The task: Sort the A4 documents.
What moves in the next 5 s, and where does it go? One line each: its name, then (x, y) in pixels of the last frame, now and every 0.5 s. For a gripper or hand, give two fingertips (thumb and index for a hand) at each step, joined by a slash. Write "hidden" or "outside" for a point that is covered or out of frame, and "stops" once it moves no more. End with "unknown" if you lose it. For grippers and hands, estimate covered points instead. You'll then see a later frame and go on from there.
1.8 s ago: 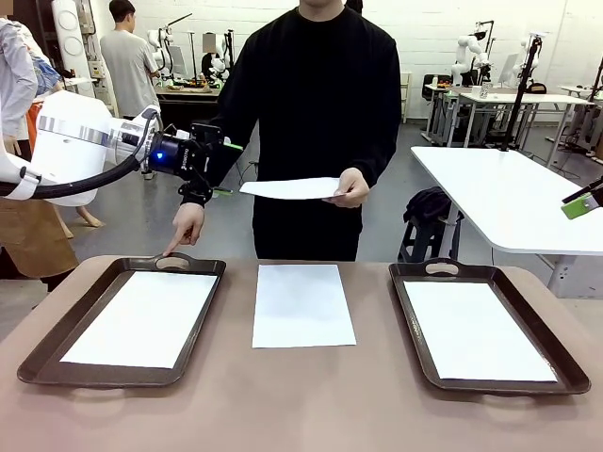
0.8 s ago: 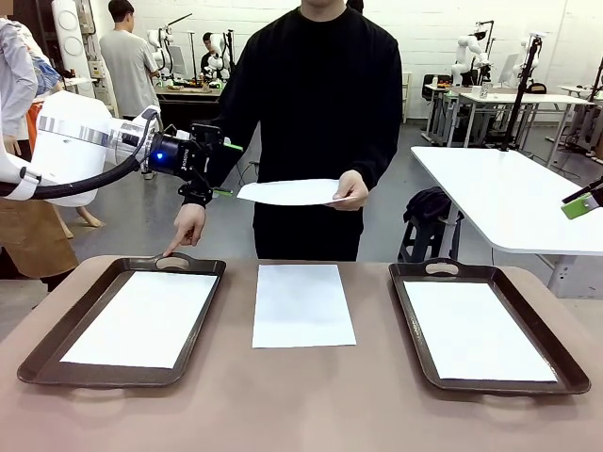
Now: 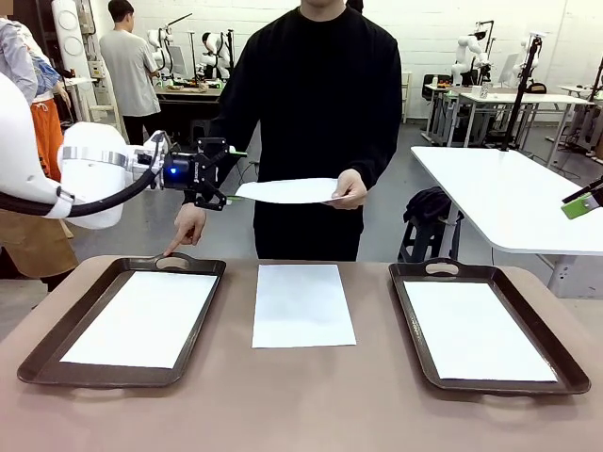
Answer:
white A4 sheet: (290, 191) (289, 193) (290, 198) (291, 197) (291, 198) (289, 206) (281, 216) (278, 219) (271, 226) (246, 242) (220, 257)
hand on the right: (334, 196)/(322, 202) (332, 198)/(324, 205) (331, 201)/(329, 207) (331, 202)/(334, 206) (331, 201)/(338, 204) (334, 204)/(337, 211) (335, 223)/(337, 230) (347, 242)/(353, 247) (360, 251)/(364, 255) (358, 254)/(362, 257) (355, 256)/(361, 259)
robot's left gripper: (246, 156)/(244, 196) (259, 158)/(259, 197) (265, 164)/(264, 190) (265, 177)/(264, 180) (264, 179)/(264, 179) (264, 178)/(264, 179) (264, 179)/(264, 179) (264, 179)/(264, 179) (264, 179)/(264, 179) (231, 180)/(231, 180) (205, 212)/(205, 212)

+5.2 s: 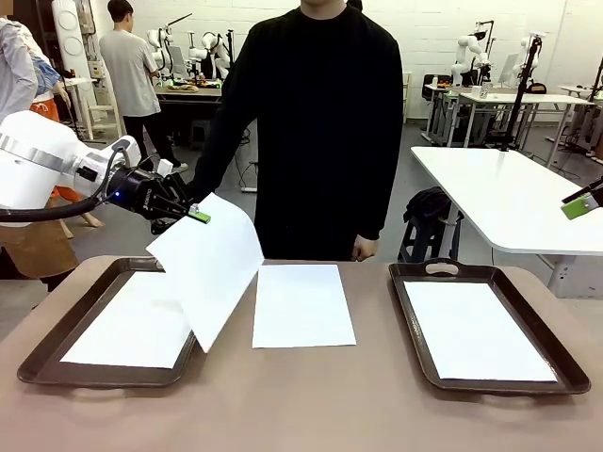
white A4 sheet: (210, 264) (193, 286) (176, 308) (166, 308) (170, 305) (148, 305) (147, 312) (147, 314) stops
hand on the left: (198, 244)/(168, 252) (198, 244)/(168, 252) (199, 244)/(169, 251) (199, 244)/(169, 252) (199, 244)/(170, 252) (199, 244)/(170, 252) (199, 245)/(170, 252) (199, 245)/(170, 252) (198, 244)/(170, 252) (209, 242)/(187, 251) (255, 247)/(250, 250)
robot's left gripper: (208, 221)/(208, 222) (190, 250)/(190, 251) (163, 272)/(163, 273) (146, 276)/(145, 276) (143, 285)/(143, 285) (131, 279)/(130, 279) (134, 283)/(130, 286) (137, 277)/(114, 289) (127, 272)/(95, 283) (127, 268)/(89, 281) (127, 268)/(89, 281)

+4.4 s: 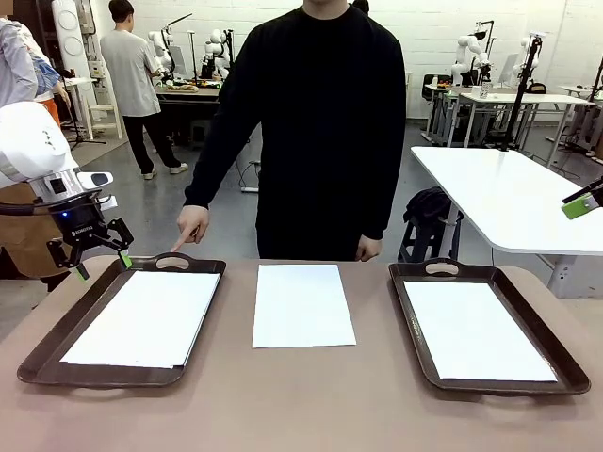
hand on the left: (197, 241)/(171, 251) (255, 247)/(251, 250) (255, 248)/(249, 252) (255, 250)/(247, 254) (256, 253)/(248, 257) (255, 253)/(247, 258) (253, 252)/(246, 258) (245, 248)/(243, 255) (236, 244)/(239, 251) (227, 240)/(236, 248) (236, 239)/(244, 256)
hand on the right: (357, 258)/(363, 260) (358, 256)/(364, 259) (358, 256)/(364, 259) (358, 256)/(364, 259) (357, 258)/(362, 260) (355, 257)/(361, 259) (355, 257)/(361, 260) (365, 253)/(370, 257) (377, 248)/(381, 254) (389, 243)/(393, 250) (365, 244)/(354, 253)
robot's left gripper: (127, 267)/(88, 280) (127, 268)/(89, 281) (127, 268)/(89, 281) (131, 261)/(94, 273) (142, 191)/(107, 194) (125, 176)/(96, 176) (120, 181)/(98, 173) (118, 186)/(97, 176) stops

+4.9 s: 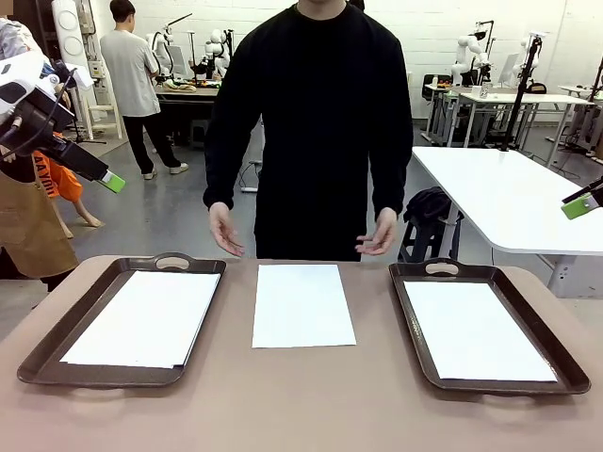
white A4 sheet: (301, 306) (301, 306) (301, 305) (303, 292) (292, 248) (287, 218) (287, 205) (287, 192) (293, 185) (301, 179) (274, 145)
hand on the left: (234, 236)/(242, 253) (245, 249)/(250, 267) (264, 259)/(258, 272) (264, 258)/(261, 264) (255, 234)/(249, 239) (253, 211)/(247, 218) (256, 199)/(249, 208) (258, 188)/(252, 197) (263, 180)/(254, 197) (269, 173)/(255, 201) (257, 171)/(269, 178)
hand on the right: (370, 242)/(357, 250) (346, 251)/(340, 269) (344, 251)/(339, 269) (342, 250)/(339, 267) (318, 240)/(332, 246) (320, 218)/(329, 223) (325, 206)/(324, 212) (329, 195)/(319, 202) (331, 183)/(333, 195) (332, 171)/(352, 190) (325, 140)/(318, 153)

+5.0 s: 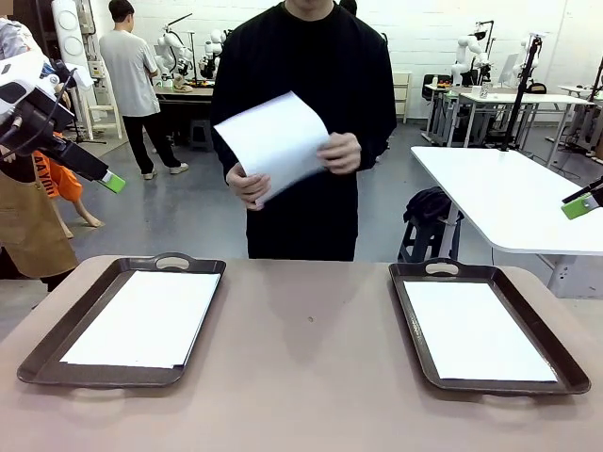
white A4 sheet: (274, 145) (278, 137) (274, 136) (269, 134) (265, 132) (293, 149) (301, 191) (286, 206) (278, 215) stops
hand on the left: (257, 171)/(269, 178) (307, 142)/(318, 150) (291, 146)/(304, 150) (274, 150)/(289, 150) (257, 154)/(274, 151) (260, 144)/(280, 153) (258, 199)/(273, 206) (243, 213)/(252, 220) (235, 221)/(239, 228) stops
hand on the right: (325, 140)/(318, 153) (318, 128)/(323, 166) (306, 121)/(305, 143) (293, 113)/(286, 121) (280, 105)/(268, 98) (338, 138)/(336, 147) (345, 182)/(349, 189) (407, 218)/(430, 229) (448, 242)/(484, 255) (451, 250)/(485, 264) (444, 255)/(475, 270)
robot's right gripper: (568, 206)/(566, 213) (568, 206)/(566, 213) (568, 206)/(566, 213) (568, 206)/(566, 213) (568, 206)/(566, 213) (568, 206)/(566, 213) (568, 206)/(566, 213) (568, 206)/(566, 213) (568, 206)/(566, 213) (568, 206)/(566, 213) (544, 215)/(546, 212)

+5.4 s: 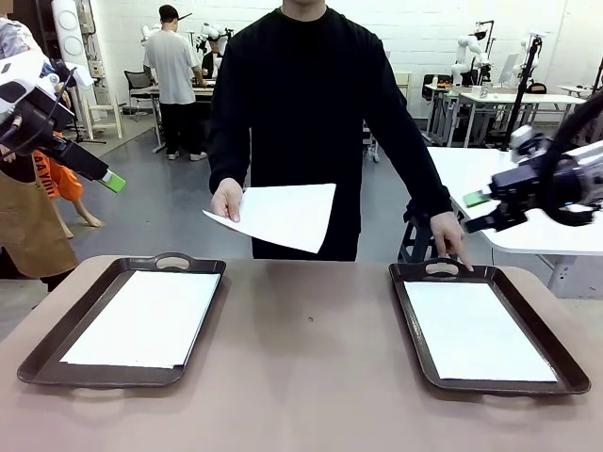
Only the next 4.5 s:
robot's right gripper: (475, 227)/(473, 204) (414, 223)/(408, 192) (374, 235)/(363, 202) (351, 221)/(343, 185) (333, 228)/(326, 190) (320, 226)/(315, 187) (308, 222)/(304, 190) (304, 221)/(302, 207) (304, 215)/(304, 215) (304, 211)/(304, 211)

